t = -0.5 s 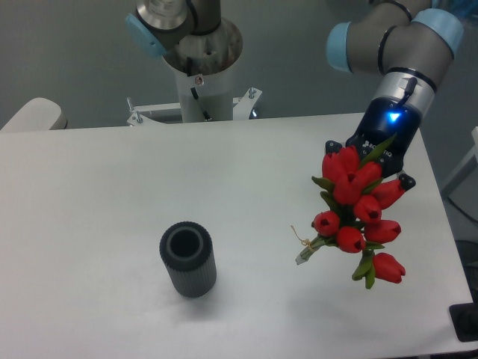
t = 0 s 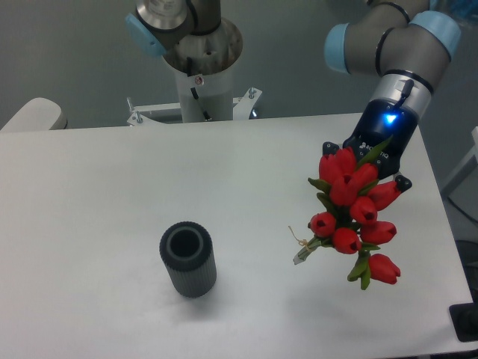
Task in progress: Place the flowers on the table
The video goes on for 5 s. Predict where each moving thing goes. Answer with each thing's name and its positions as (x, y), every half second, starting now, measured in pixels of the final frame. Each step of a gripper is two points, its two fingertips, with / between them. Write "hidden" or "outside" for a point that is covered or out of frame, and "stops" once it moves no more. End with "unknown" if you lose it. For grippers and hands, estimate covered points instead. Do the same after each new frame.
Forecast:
red tulip bouquet: (353, 215) (353, 217) (353, 218) (318, 226) (309, 229) (318, 227) (319, 227) (315, 233) (306, 244) (300, 242) (300, 242)
gripper: (346, 225)/(327, 215) (347, 227)/(328, 217) (363, 222)/(344, 216) (336, 219)/(318, 213) (323, 220)/(308, 214) (339, 211)/(325, 206) (337, 213)/(324, 208) (331, 220)/(319, 214) (344, 233)/(308, 217) (359, 246)/(318, 230) (374, 258)/(330, 240)

